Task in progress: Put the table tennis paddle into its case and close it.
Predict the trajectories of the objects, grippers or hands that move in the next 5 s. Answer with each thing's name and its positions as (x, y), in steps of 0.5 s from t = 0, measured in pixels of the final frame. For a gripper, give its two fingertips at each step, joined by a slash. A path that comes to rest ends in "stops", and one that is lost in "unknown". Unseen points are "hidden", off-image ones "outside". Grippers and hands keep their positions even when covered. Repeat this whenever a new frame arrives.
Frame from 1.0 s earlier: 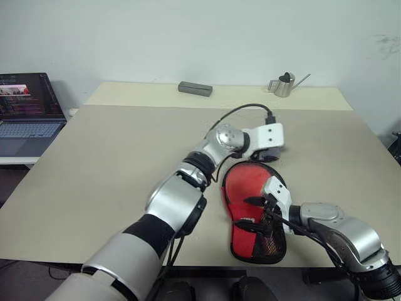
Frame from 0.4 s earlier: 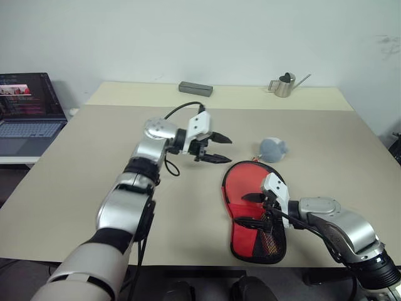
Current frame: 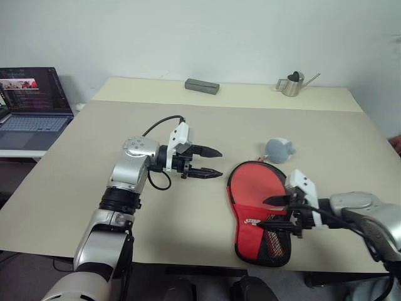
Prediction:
blue plush zipper charm: (279, 150) (281, 150) (281, 150) (281, 150) (282, 151) (284, 151) (287, 152) (286, 153) (286, 153) (286, 154) (298, 166)
red and black paddle case: (260, 213) (263, 213) (263, 213) (263, 213) (264, 213) (267, 213) (269, 214) stops
left gripper: (223, 174)/(222, 156) (239, 176)/(237, 158) (252, 188)/(246, 171) (256, 188)/(248, 172) (261, 190)/(251, 174) (266, 193)/(255, 176) (273, 198)/(259, 179) stops
right gripper: (256, 224)/(262, 202) (289, 208)/(293, 183) (298, 189)/(304, 166) (294, 181)/(301, 158) (289, 174)/(296, 153) (286, 171)/(294, 150) (284, 162)/(293, 141) (273, 145)/(288, 133) (278, 155)/(290, 145) (282, 152)/(288, 149) (294, 163)/(299, 161)

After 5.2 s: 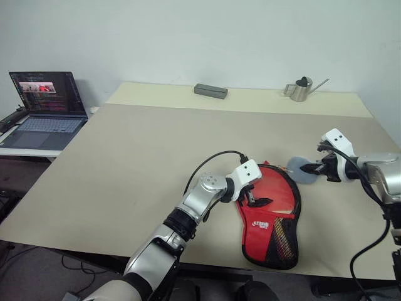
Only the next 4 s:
blue plush zipper charm: (303, 170) (322, 194) (338, 215) (338, 246) (333, 271) (323, 282) (313, 292) (293, 295) (295, 296)
left gripper: (273, 201)/(260, 181) (274, 203)/(261, 183) (274, 205)/(261, 185) (274, 206)/(262, 186) (275, 207)/(262, 186) (276, 208)/(263, 187) (276, 208)/(264, 187) (272, 205)/(259, 183) (242, 185)/(230, 162)
right gripper: (300, 167)/(304, 166) (316, 191)/(321, 189) (331, 213)/(336, 211) (330, 245)/(336, 242) (326, 271)/(333, 266) (318, 280)/(324, 274) (310, 289)/(315, 282) (305, 248)/(303, 218) (300, 191)/(305, 167)

